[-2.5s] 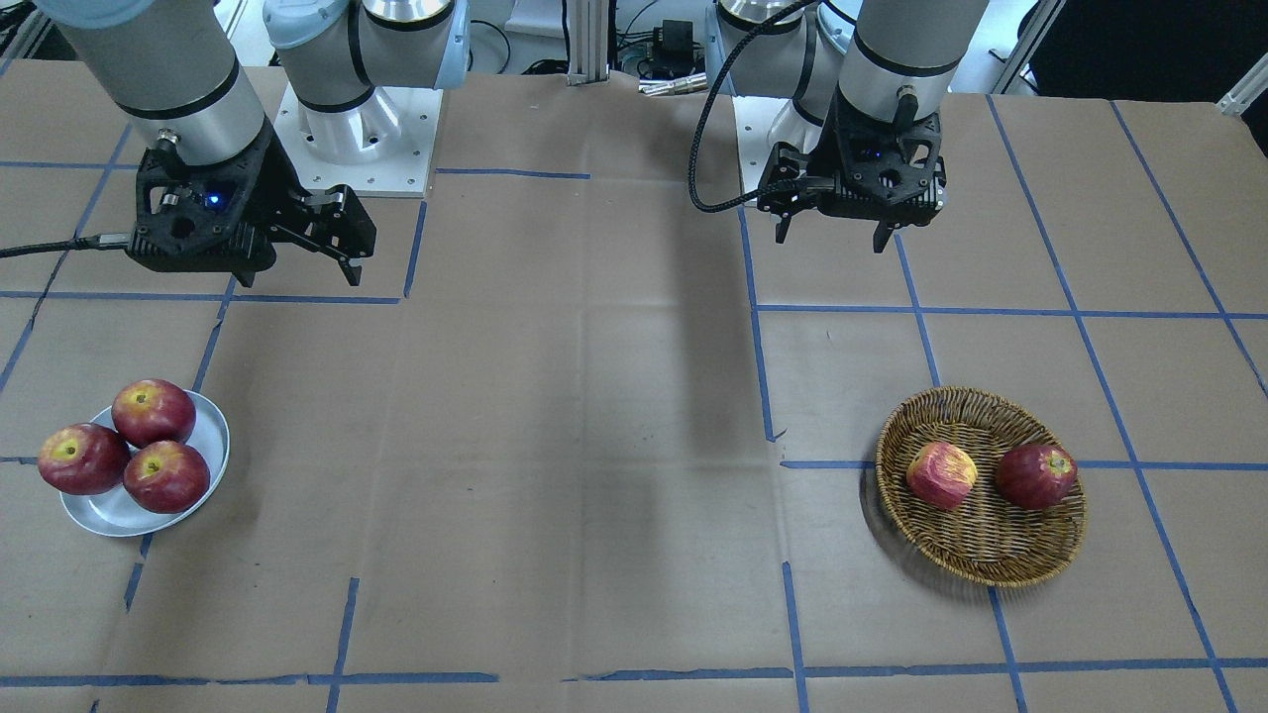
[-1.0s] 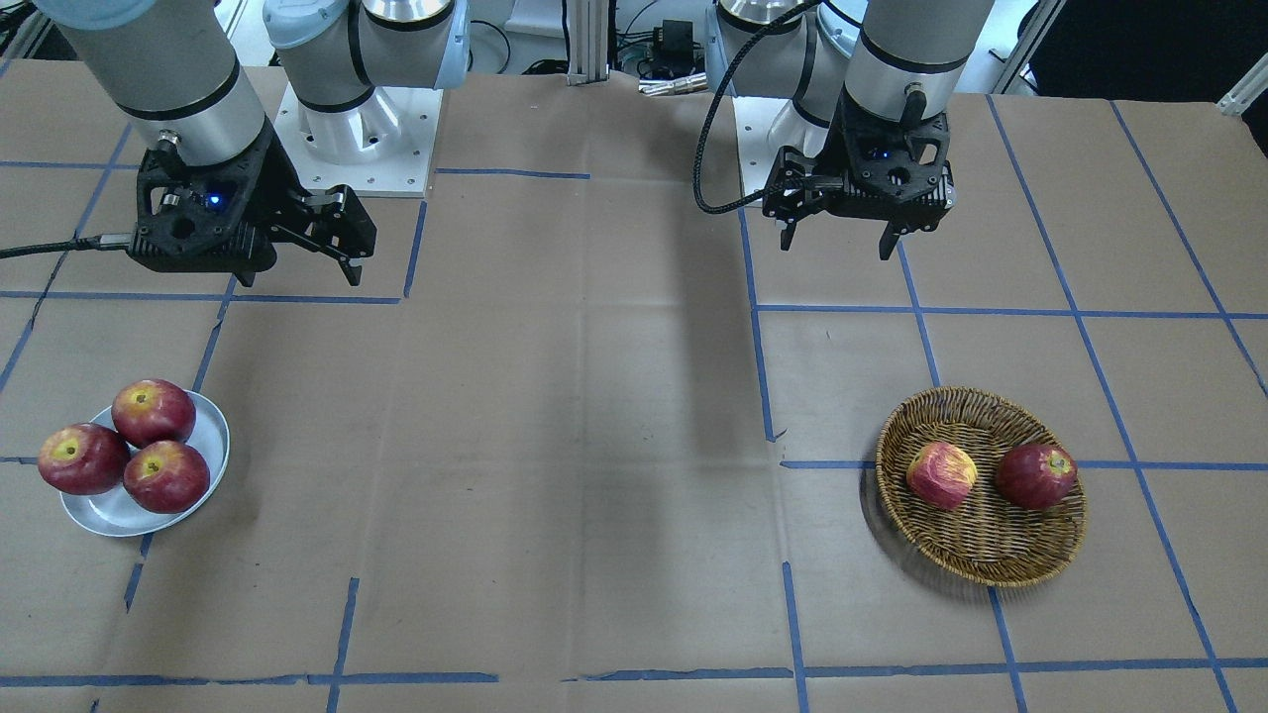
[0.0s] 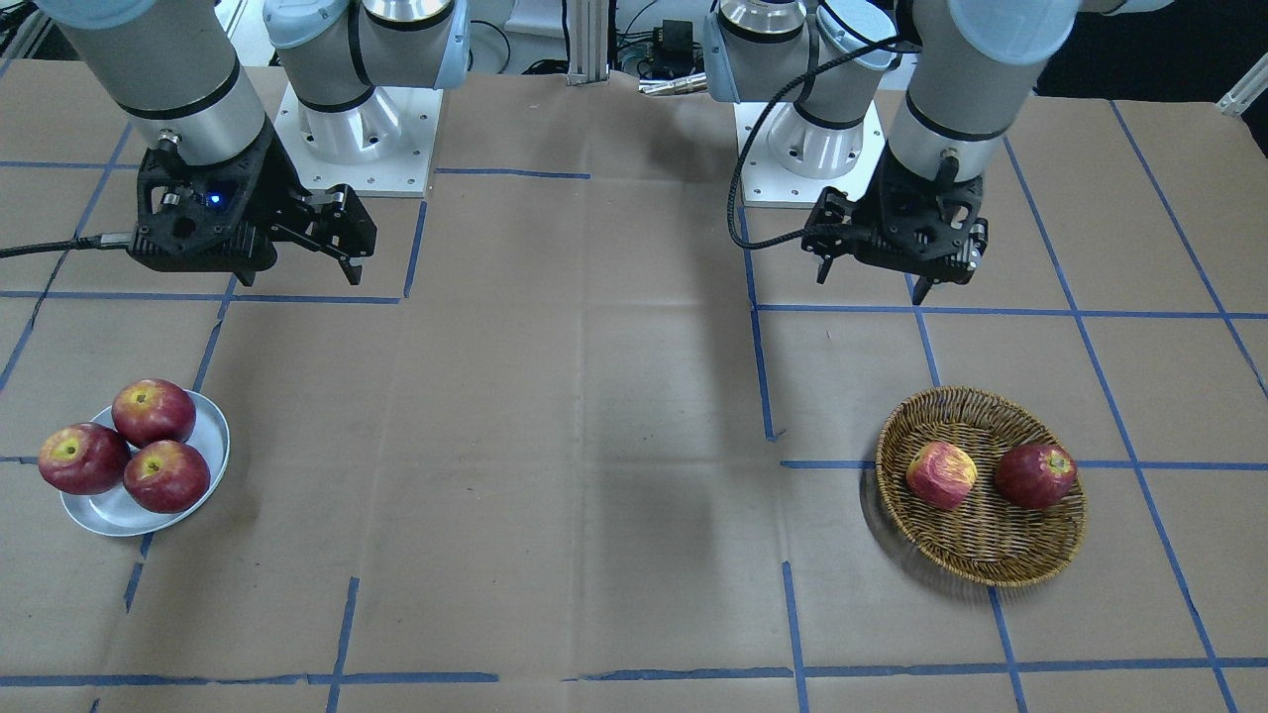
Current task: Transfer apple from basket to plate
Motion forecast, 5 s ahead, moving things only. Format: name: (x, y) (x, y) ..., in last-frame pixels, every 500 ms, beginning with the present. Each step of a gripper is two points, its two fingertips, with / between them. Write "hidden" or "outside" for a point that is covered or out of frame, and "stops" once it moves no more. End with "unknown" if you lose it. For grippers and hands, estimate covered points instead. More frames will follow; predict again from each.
red-yellow apple: (943, 473) (943, 473) (943, 473) (943, 473) (943, 473) (943, 474) (941, 477) (821, 475) (697, 472) (573, 469) (567, 470)
robot's left gripper: (910, 292)/(824, 274) (977, 389)/(898, 361) (989, 463)/(916, 426) (995, 488)/(924, 451) (982, 487)/(916, 451) (967, 483)/(914, 454) (960, 482)/(909, 460) (793, 453)/(739, 439) (620, 469)/(570, 458) (592, 473)/(543, 462) (596, 473)/(546, 460)

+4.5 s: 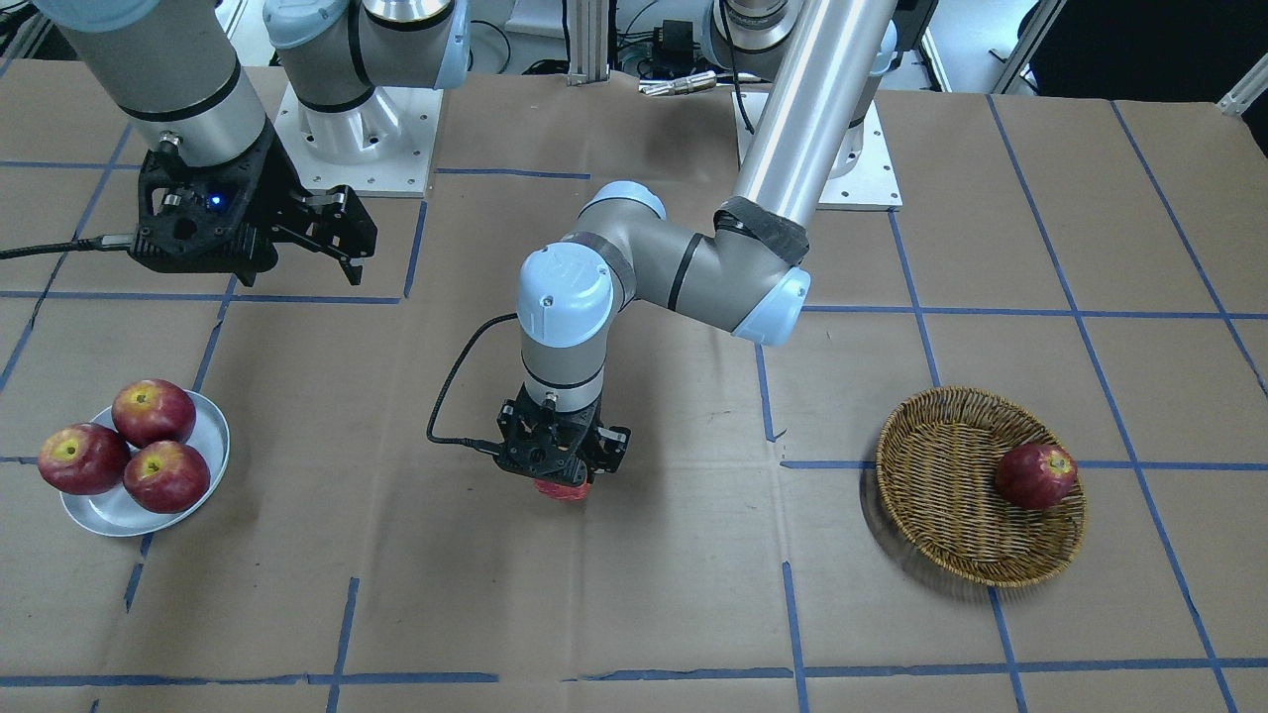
red-yellow apple: (567, 469) (567, 470) (567, 471) (567, 471) (567, 471) (567, 471) (567, 471) (567, 471) (567, 471) (567, 471) (507, 457)
robot's left gripper: (592, 473)/(544, 462) (596, 473)/(546, 459) (610, 467)/(539, 449) (692, 383)/(609, 369) (829, 244)/(737, 234) (868, 193)/(776, 186) (863, 194)/(773, 187) stops
robot's right gripper: (355, 276)/(260, 278) (355, 276)/(260, 278) (355, 276)/(260, 278) (356, 276)/(260, 278) (357, 278)/(260, 279) (420, 311)/(326, 307) (559, 390)/(472, 382) (607, 444)/(530, 435) (599, 462)/(528, 454) (599, 473)/(531, 464) (593, 481)/(543, 475)

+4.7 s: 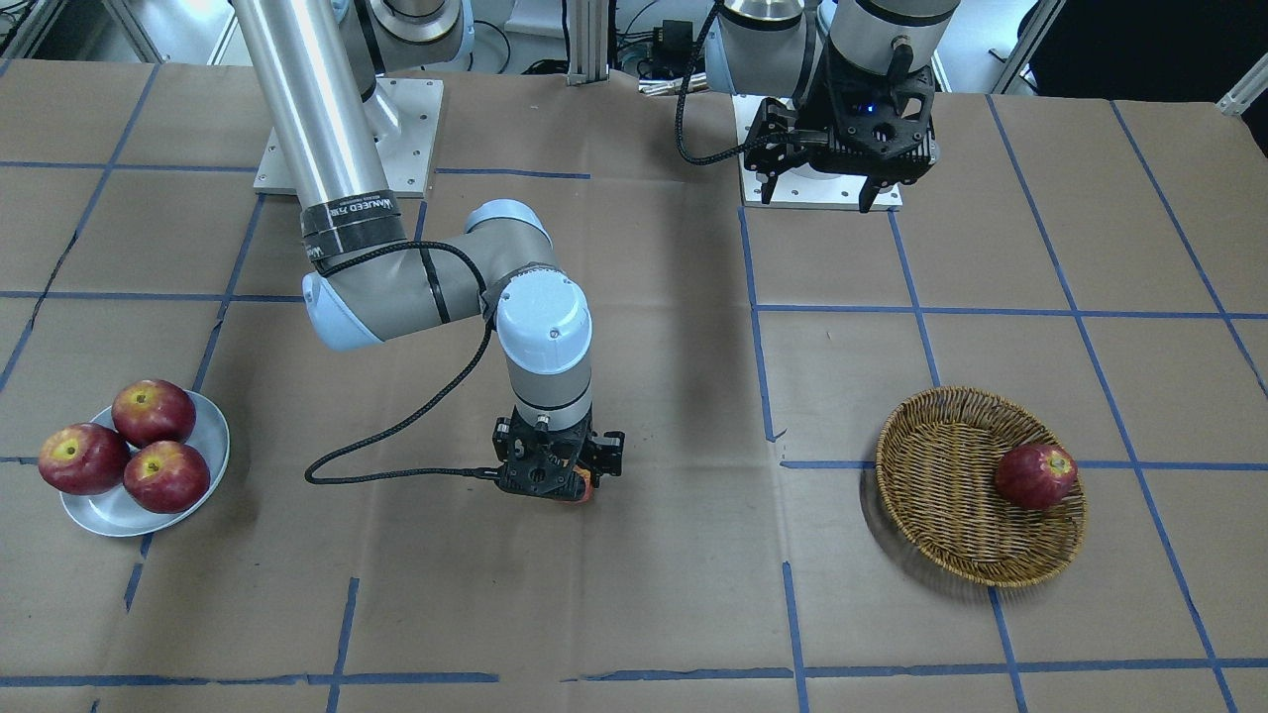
red-yellow apple: (567, 471) (479, 451) (392, 430) (276, 411) (136, 395) (85, 401) (91, 421) (95, 427) (99, 426) stops
robot's right gripper: (598, 475)/(534, 467) (592, 485)/(541, 479) (504, 452)/(445, 445) (269, 394)/(201, 391) (153, 374)/(87, 377) (141, 421)/(78, 426) (139, 435)/(80, 440) (142, 432)/(81, 437) (151, 427)/(65, 435) (161, 393)/(66, 403) (269, 308)/(174, 309)

